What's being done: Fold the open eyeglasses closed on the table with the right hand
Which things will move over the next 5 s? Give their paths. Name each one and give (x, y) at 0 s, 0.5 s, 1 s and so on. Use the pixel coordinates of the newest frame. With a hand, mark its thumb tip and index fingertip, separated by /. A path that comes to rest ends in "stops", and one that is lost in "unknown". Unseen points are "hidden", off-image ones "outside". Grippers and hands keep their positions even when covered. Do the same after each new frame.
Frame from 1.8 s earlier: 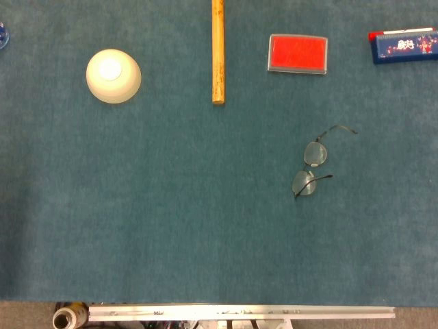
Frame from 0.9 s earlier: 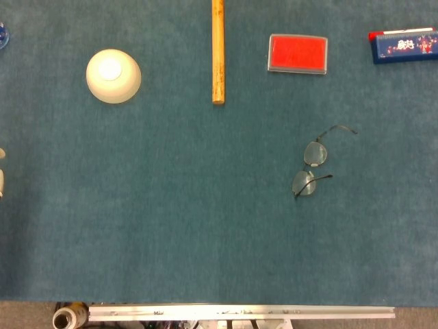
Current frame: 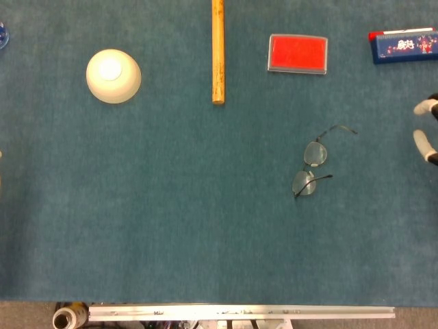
right robot hand: (417, 132)/(416, 111) (395, 119)/(394, 97) (375, 111)/(373, 91) (356, 115)/(354, 92) (345, 121)/(343, 94) (339, 128)/(338, 98) (336, 132)/(334, 102) (335, 129)/(333, 98) (325, 130)/(323, 100) (318, 138)/(315, 109) (317, 142)/(314, 114)

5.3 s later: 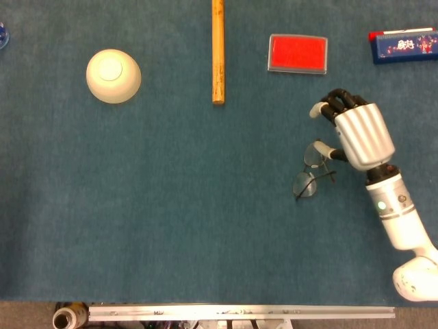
right robot hand: (315, 143)/(312, 115) (310, 153)/(305, 124) (309, 168)/(302, 141) (313, 164)/(304, 141) (313, 162)/(302, 140) (322, 160)/(310, 137) (318, 167)/(307, 144) (320, 171)/(309, 149) (321, 170)/(311, 147) (320, 168)/(309, 146) (326, 156)/(317, 133)

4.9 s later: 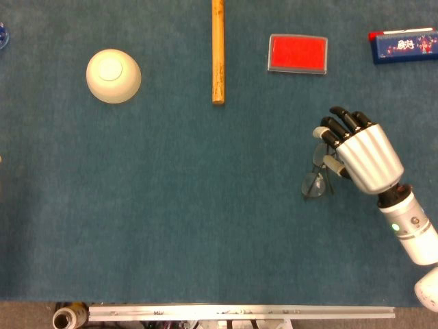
thin-framed eyeglasses: (320, 171) (320, 171) (321, 171) (323, 171) (324, 172) (329, 169) (331, 169) (331, 169) (331, 168) stops
right robot hand: (325, 158)/(315, 134) (330, 153)/(321, 128) (333, 152)/(324, 128) (331, 154)/(321, 131) (320, 162)/(309, 138) (321, 165)/(310, 141) (319, 167)/(308, 142) (327, 162)/(316, 136) (328, 162)/(318, 136) (335, 160)/(325, 135) (372, 157)/(364, 132)

